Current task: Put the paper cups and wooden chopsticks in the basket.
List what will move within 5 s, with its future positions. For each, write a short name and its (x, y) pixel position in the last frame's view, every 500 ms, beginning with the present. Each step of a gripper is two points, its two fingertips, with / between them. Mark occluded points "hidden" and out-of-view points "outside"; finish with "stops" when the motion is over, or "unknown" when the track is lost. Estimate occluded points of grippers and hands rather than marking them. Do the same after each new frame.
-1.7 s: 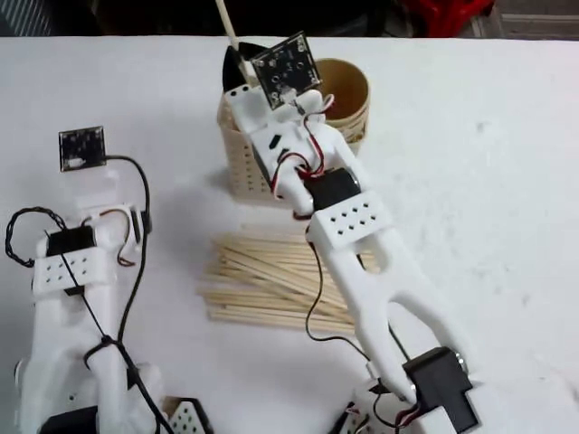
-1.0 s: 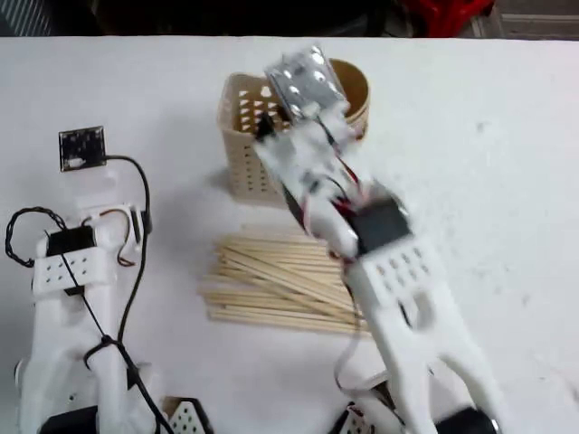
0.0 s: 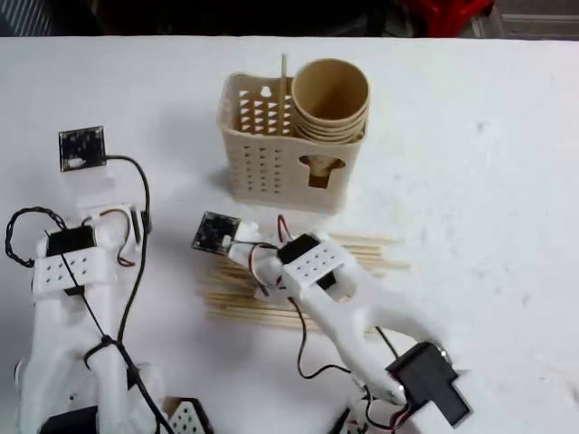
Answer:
wooden chopstick: (295, 281) (297, 272) (287, 220) (259, 105) (250, 77) (258, 84) (265, 92) (272, 100) (279, 108) stops
left gripper: (103, 212)/(114, 211) (103, 212)/(114, 211) (103, 212)/(114, 211) (103, 212)/(114, 211) (103, 212)/(114, 211) (103, 212)/(114, 211) (110, 233)/(121, 232) (119, 259)/(129, 258) (128, 286)/(138, 284) (130, 292)/(140, 290) (131, 293)/(141, 292)
right gripper: (269, 280)/(272, 269) (270, 264)/(275, 256) (257, 198)/(264, 192) (222, 54)/(234, 49) (208, 24)/(220, 19) (214, 75)/(238, 56) (251, 148)/(273, 131) (295, 224)/(311, 212) (339, 300)/(349, 293) (347, 316)/(356, 309) (347, 316)/(356, 309)

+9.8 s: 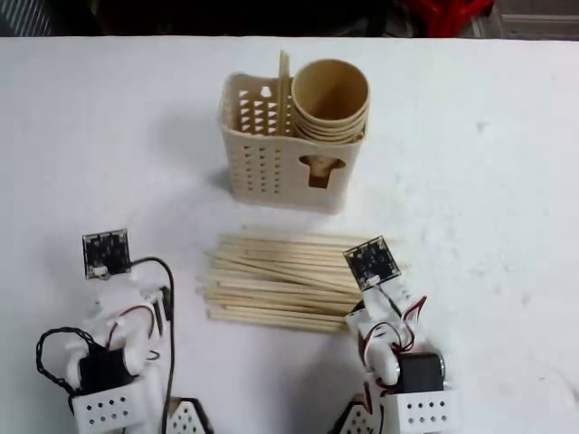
right gripper: (347, 316)/(356, 309) (347, 316)/(356, 309) (347, 316)/(356, 309) (347, 316)/(356, 309) (347, 316)/(356, 309) (347, 316)/(356, 309) (347, 316)/(356, 309) (347, 316)/(356, 309) (347, 316)/(356, 309) (341, 315)/(350, 308) (337, 306)/(346, 299)

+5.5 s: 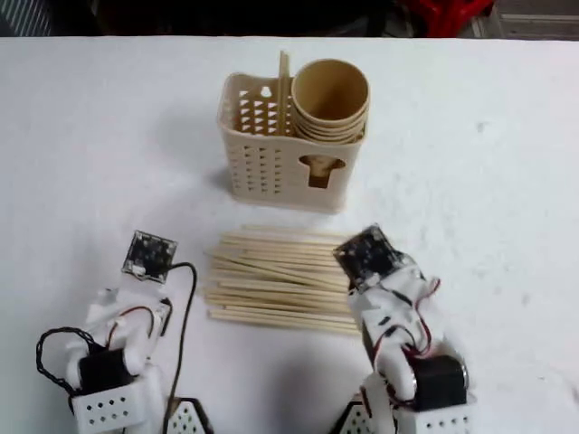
wooden chopstick: (287, 274) (287, 274) (287, 274) (287, 274) (287, 273) (286, 270) (285, 267) (284, 244) (263, 141) (251, 82) (255, 80)
right gripper: (350, 286)/(359, 278) (325, 285)/(332, 273) (299, 284)/(305, 268) (283, 283)/(288, 264) (281, 280)/(286, 263) (277, 274)/(281, 261) (273, 268)/(276, 259) (266, 238)/(270, 231) (242, 122)/(251, 116) (227, 56)/(246, 48) (226, 56)/(256, 44)

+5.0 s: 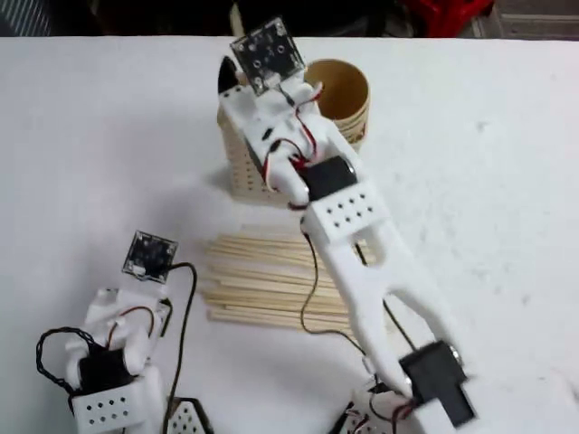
wooden chopstick: (255, 80) (265, 102) (269, 110) (269, 110) (269, 110) (269, 110) (269, 110) (269, 110) hidden hidden hidden
pair of wooden chopsticks: (291, 257) (291, 257) (291, 257) (291, 257) (290, 257) (288, 248) (269, 202) (246, 147) (245, 94) (237, 68) (245, 101)
wooden chopstick: (302, 245) (302, 245) (302, 245) (302, 245) (298, 251) (294, 250) (289, 264) (284, 284) (280, 283) stops
right gripper: (226, 56)/(256, 44) (272, 159)/(295, 145) (279, 244)/(290, 225) (268, 272)/(273, 250) (265, 261)/(268, 249) (267, 248)/(269, 241) (252, 203)/(258, 195) (234, 148)/(242, 140) (216, 58)/(227, 52) (204, 24)/(216, 18) (221, 64)/(243, 48)

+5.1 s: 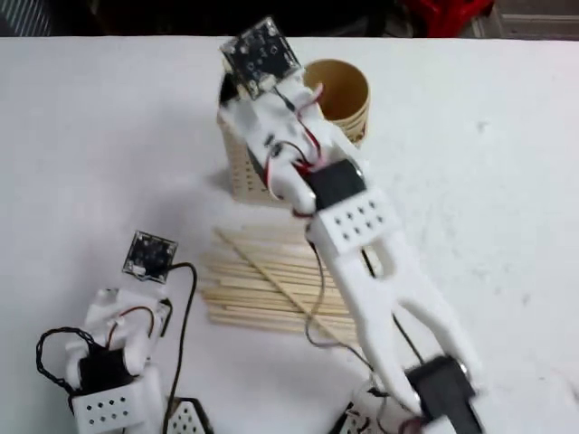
wooden chopstick: (277, 284) (277, 284) (277, 284) (276, 281) (276, 272) (285, 222) (252, 107) (248, 71) (254, 64) (255, 87) (256, 110)
pair of wooden chopsticks: (289, 273) (289, 273) (289, 273) (285, 274) (280, 269) (288, 220) (250, 104) (245, 69) (250, 64) (251, 88) (252, 111)
right gripper: (225, 74)/(251, 56) (247, 209)/(262, 190) (256, 271)/(267, 251) (250, 275)/(258, 261) (247, 266)/(252, 258) (255, 211)/(263, 203) (227, 87)/(238, 80) (221, 32)/(232, 26) (224, 25)/(235, 20) (233, 134)/(241, 121) (242, 242)/(246, 222)

